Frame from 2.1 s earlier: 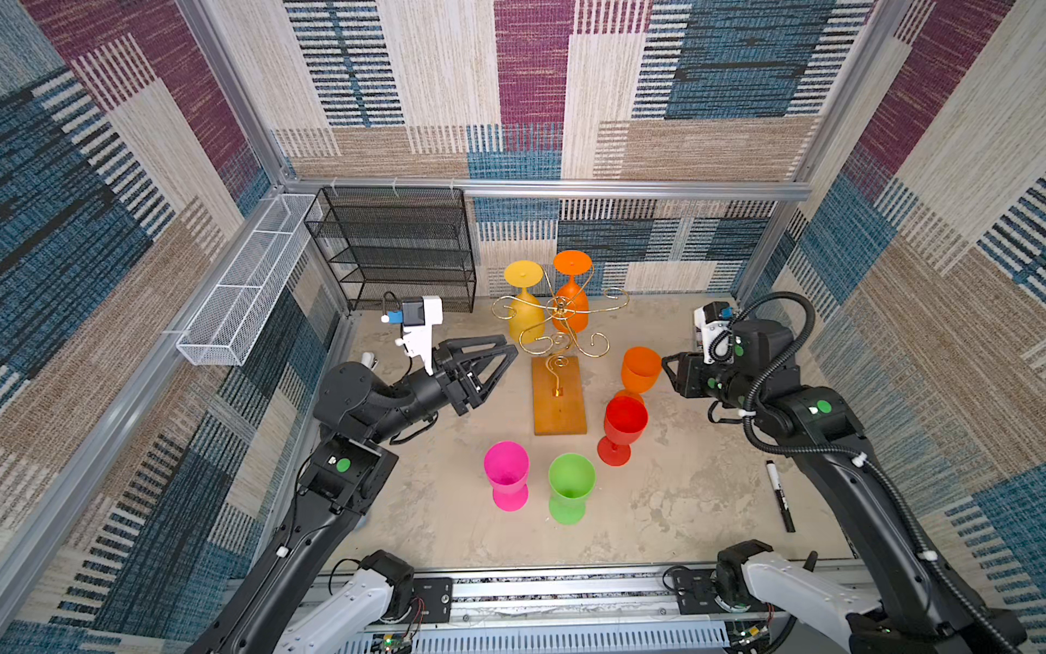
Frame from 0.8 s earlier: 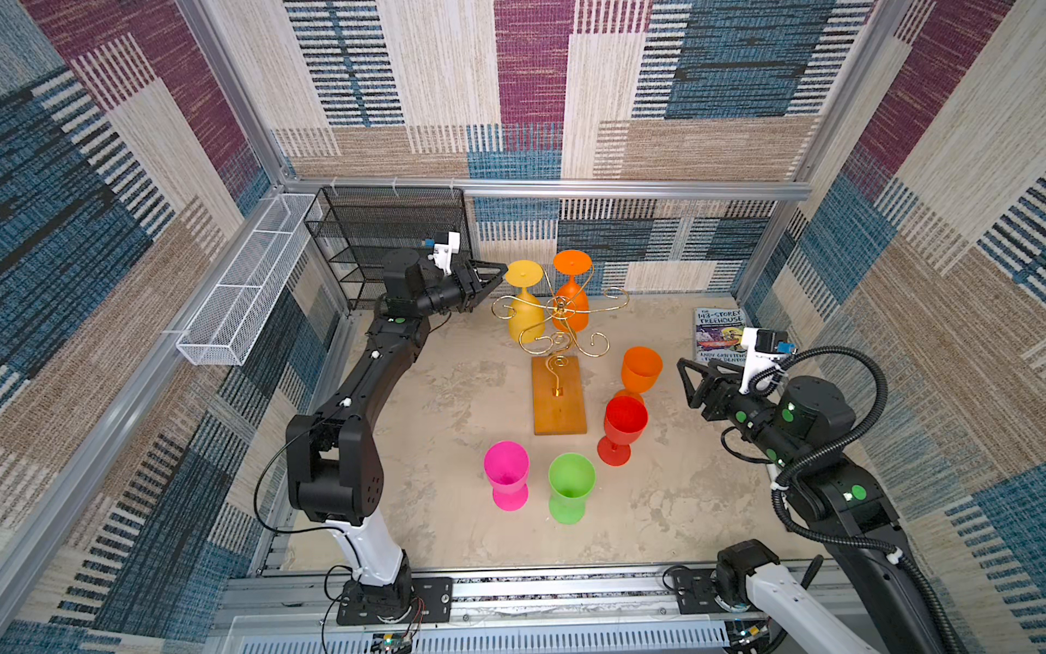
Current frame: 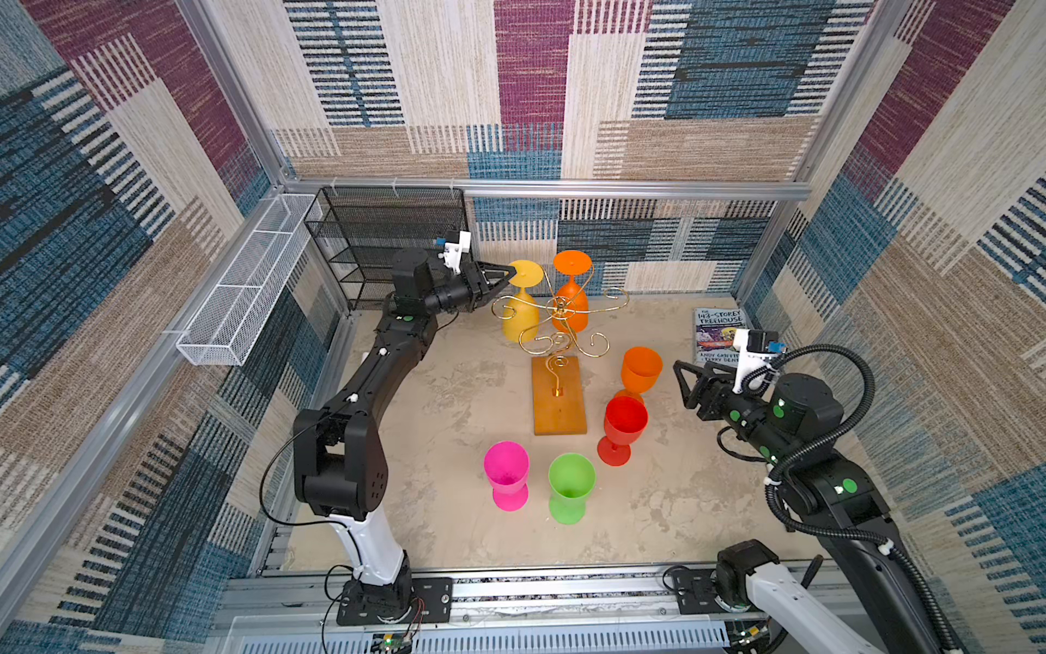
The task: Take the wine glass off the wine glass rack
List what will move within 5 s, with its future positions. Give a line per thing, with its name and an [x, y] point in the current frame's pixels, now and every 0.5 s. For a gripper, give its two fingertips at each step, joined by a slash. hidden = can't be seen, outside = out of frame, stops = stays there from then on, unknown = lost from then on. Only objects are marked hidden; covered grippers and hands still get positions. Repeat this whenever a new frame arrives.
yellow wine glass: [521, 304] [523, 292] [528, 282] [529, 278] [527, 278] [537, 277] [540, 280] [532, 290] [502, 291] [465, 291] [459, 283]
robot's left gripper: [513, 276]/[515, 271] [514, 277]/[515, 275] [515, 268]/[515, 267] [517, 266]/[517, 265] [515, 267]/[515, 266] [531, 261]/[531, 260] [531, 268]/[531, 266] [523, 275]/[524, 274] [491, 281]/[491, 279] [449, 288]/[449, 287] [434, 295]/[434, 295]
robot's right gripper: [675, 364]/[703, 364] [673, 366]/[702, 366] [673, 367]/[702, 367] [675, 369]/[704, 369] [673, 370]/[702, 371] [673, 371]/[702, 371] [672, 373]/[702, 374] [672, 374]/[701, 375] [671, 376]/[701, 377] [671, 373]/[698, 372] [645, 345]/[659, 332]

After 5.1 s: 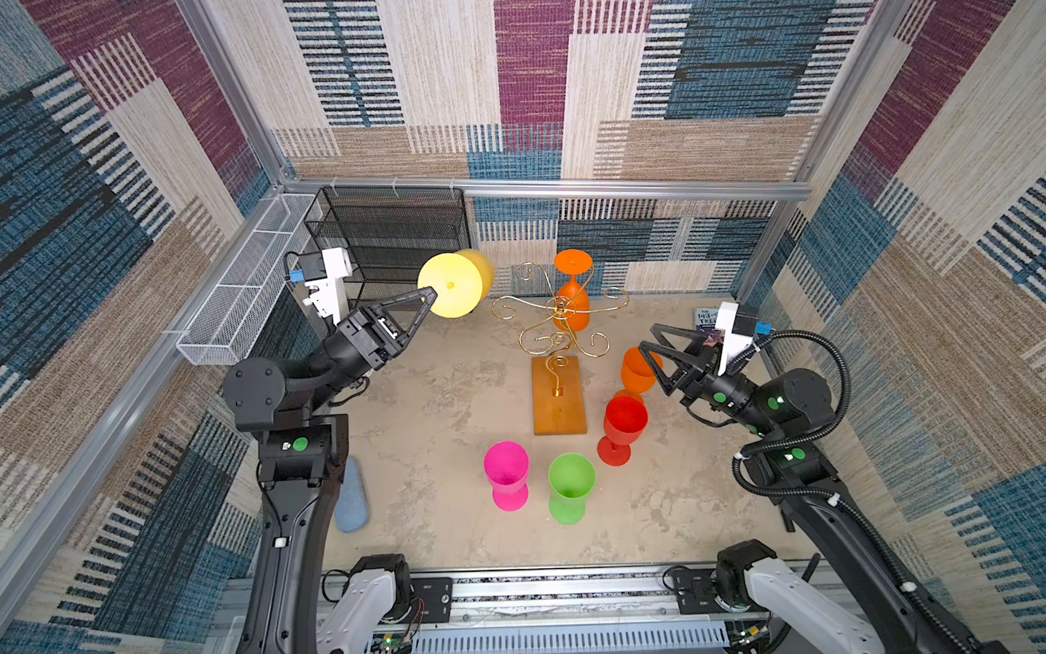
yellow wine glass: [458, 281] [503, 282] [537, 282] [553, 282] [563, 284] [572, 286] [582, 286] [605, 260] [669, 182] [680, 220] [681, 264]
robot's left gripper: [434, 290]/[434, 290] [439, 295]/[437, 296] [491, 293]/[489, 293] [500, 292]/[499, 292] [513, 294]/[512, 294] [528, 295]/[527, 295] [525, 287]/[523, 287] [535, 291]/[520, 288] [537, 301]/[523, 303] [535, 317]/[521, 322] [533, 329]/[520, 337]
robot's right gripper: [642, 344]/[652, 328] [615, 319]/[612, 296] [600, 309]/[591, 292] [597, 303]/[586, 292] [604, 304]/[592, 292] [612, 308]/[601, 295] [612, 307]/[608, 300] [627, 298]/[627, 296] [684, 198]/[685, 197] [674, 231]/[675, 231] [685, 272]/[687, 272]

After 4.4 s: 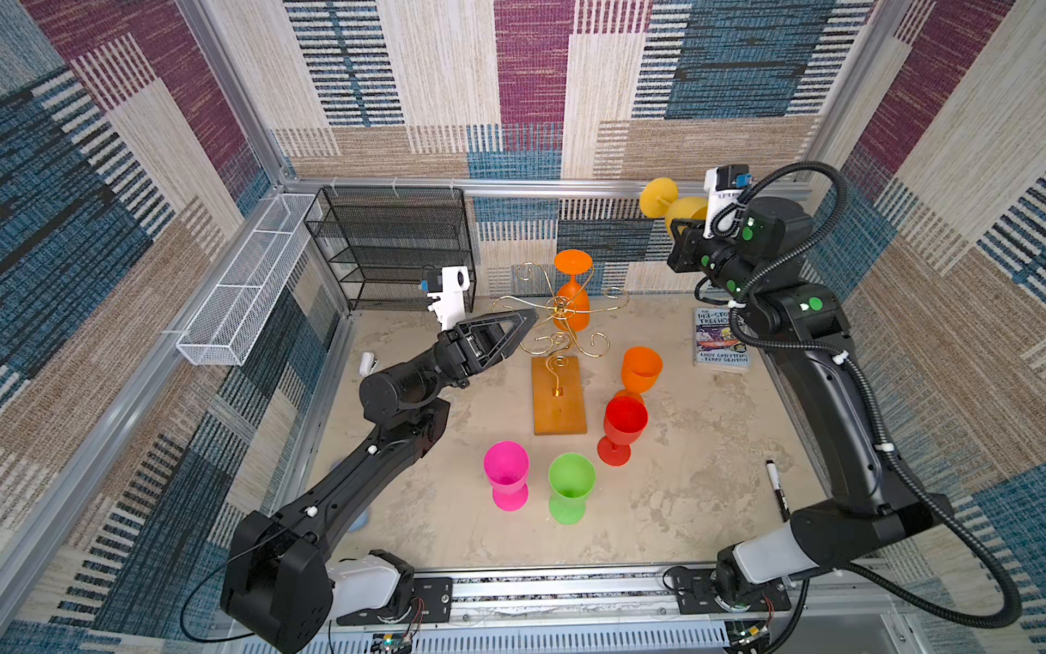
yellow wine glass: [680, 211] [681, 255] [682, 299] [680, 333] [675, 346] stops
robot's left gripper: [535, 314]/[522, 319] [533, 328]/[520, 335] [532, 337]/[519, 345] [534, 342]/[522, 350] [533, 343]/[521, 351] [533, 343]/[522, 351] [533, 344]/[523, 352] [538, 337]/[527, 344] [548, 306]/[547, 306] [513, 335]/[521, 340] [511, 347]/[520, 352]
robot's right gripper: [675, 222]/[677, 222] [688, 255]/[690, 255] [675, 303]/[676, 303] [665, 333]/[666, 333] [659, 343]/[660, 343] [656, 342]/[662, 342] [657, 327]/[668, 327] [675, 294]/[687, 294] [667, 287]/[681, 287] [628, 247]/[636, 250] [595, 245]/[603, 251]

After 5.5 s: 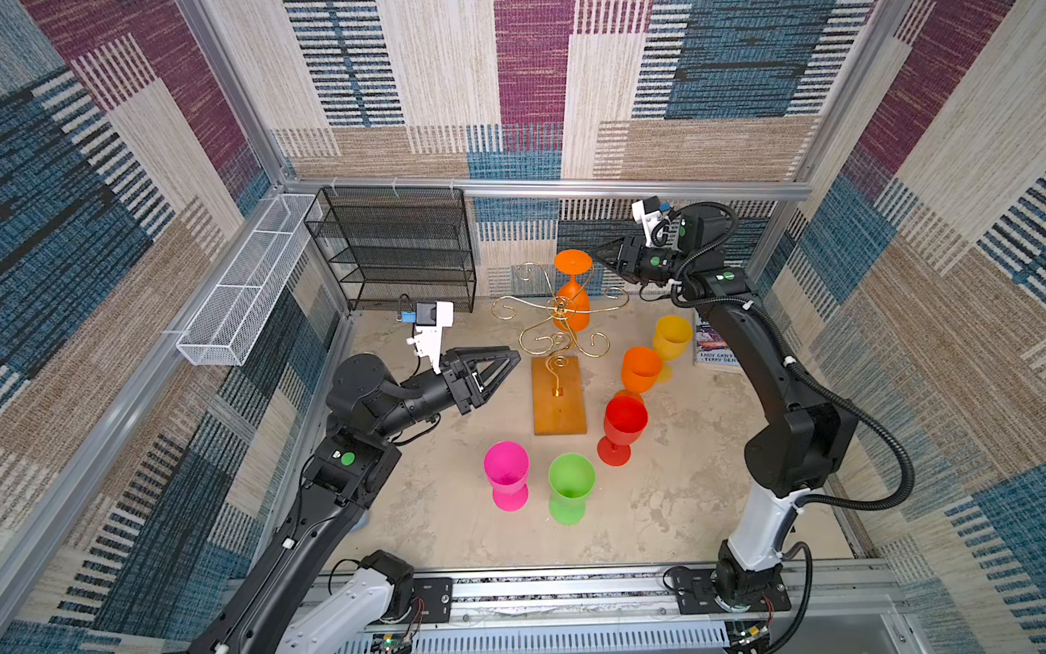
orange wine glass: [572, 294] [569, 294] [572, 294] [570, 293] [570, 294] [577, 294] [578, 294] [579, 285] [577, 274] [585, 271] [587, 279]

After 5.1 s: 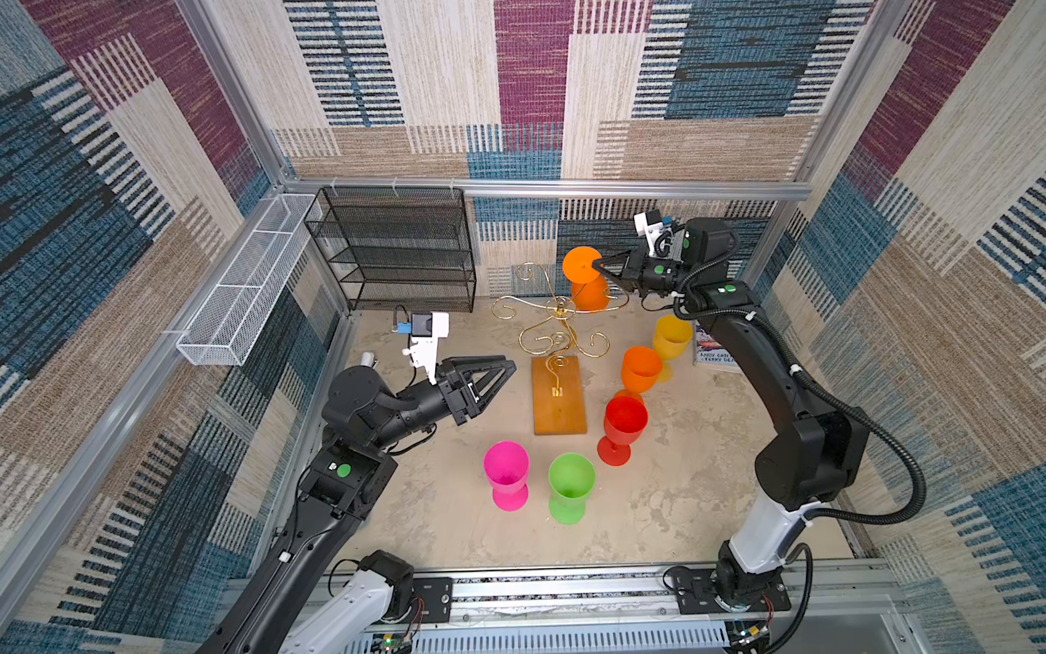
orange wine glass: [587, 281] [569, 276] [565, 276] [552, 265] [547, 247] [559, 212] [579, 231] [593, 279] [584, 309] [572, 315] [567, 318]
robot's left gripper: [505, 359]/[513, 365] [505, 359]/[513, 365] [505, 359]/[514, 365] [507, 360]/[514, 366] [505, 362]/[513, 368] [503, 366]/[511, 372] [504, 360]/[512, 368] [501, 300]/[501, 310] [503, 303]/[502, 320] [512, 305]/[509, 322] [535, 319]/[530, 337]
robot's right gripper: [593, 264]/[594, 265] [576, 258]/[577, 259] [571, 259]/[572, 260] [560, 246]/[561, 246] [554, 229]/[554, 230] [571, 191]/[572, 191] [612, 233]/[612, 232] [645, 312]/[644, 311] [641, 323]/[639, 323] [635, 330]/[634, 329] [630, 331]/[628, 330]

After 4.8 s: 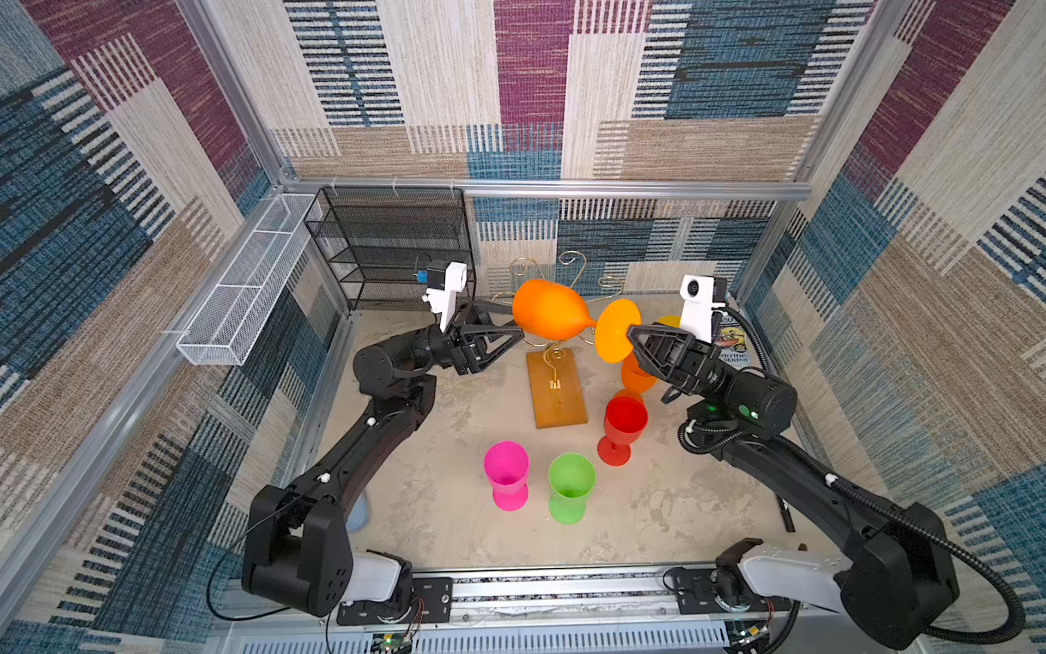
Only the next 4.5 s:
orange wine glass: [569, 317] [565, 320] [551, 322] [510, 306] [438, 312] [435, 386] [463, 420] [472, 427] stops
robot's left gripper: [527, 314]/[522, 333] [535, 323]/[531, 336] [525, 343]/[524, 344] [505, 361]/[504, 363] [432, 341]/[434, 342] [437, 401]/[439, 402] [471, 425]/[473, 425] [484, 426]/[485, 427] stops
robot's right gripper: [630, 331]/[628, 330] [631, 331]/[629, 330] [640, 322]/[620, 317] [754, 340]/[731, 300] [734, 312]/[755, 307] [703, 310]/[734, 313] [679, 313]/[712, 316] [661, 317]/[693, 319] stops

